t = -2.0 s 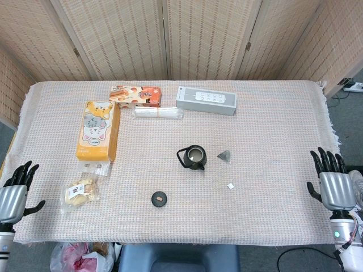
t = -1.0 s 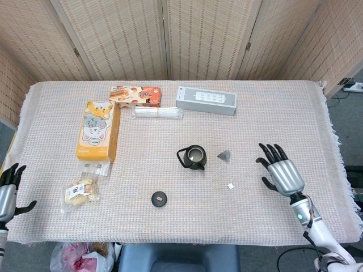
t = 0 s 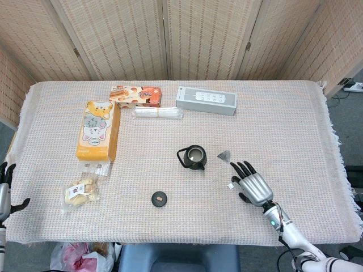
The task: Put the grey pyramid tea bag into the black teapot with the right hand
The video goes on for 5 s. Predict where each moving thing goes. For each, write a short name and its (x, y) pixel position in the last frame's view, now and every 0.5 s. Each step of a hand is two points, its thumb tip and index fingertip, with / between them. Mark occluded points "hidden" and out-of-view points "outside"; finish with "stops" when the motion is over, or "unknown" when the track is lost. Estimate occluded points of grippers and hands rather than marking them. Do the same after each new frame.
grey pyramid tea bag: (225, 156) (225, 156) (225, 156) (225, 156) (224, 159) (219, 172) (212, 167) (205, 147) (200, 153) (200, 162) (197, 158)
right robot hand: (239, 193)/(233, 181) (235, 190)/(230, 180) (232, 190)/(228, 181) (231, 189)/(229, 183) (230, 184)/(229, 179) (225, 165)/(224, 160) (216, 152)/(216, 146) (208, 145)/(208, 138) (202, 142)/(202, 136) (200, 141)/(200, 135) (198, 139)/(198, 133)

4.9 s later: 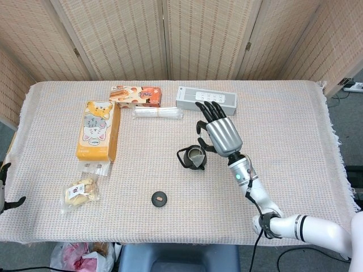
grey pyramid tea bag: (197, 160) (196, 149) (195, 152) (195, 156) stops
right robot hand: (199, 139)/(199, 133) (196, 138)/(196, 132) (194, 141)/(194, 135) (200, 146)/(200, 140) (214, 153)/(214, 148) (220, 164)/(209, 144) (221, 159)/(207, 140) (219, 156)/(205, 140) (213, 159)/(201, 145) (207, 162)/(197, 150) (203, 163)/(194, 153)

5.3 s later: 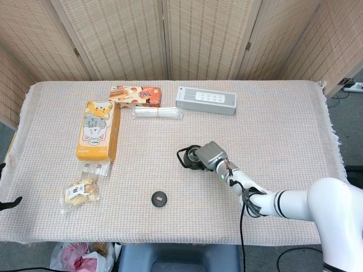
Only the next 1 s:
right robot hand: (201, 163)/(193, 154) (202, 163)/(195, 154) (229, 163)/(212, 142)

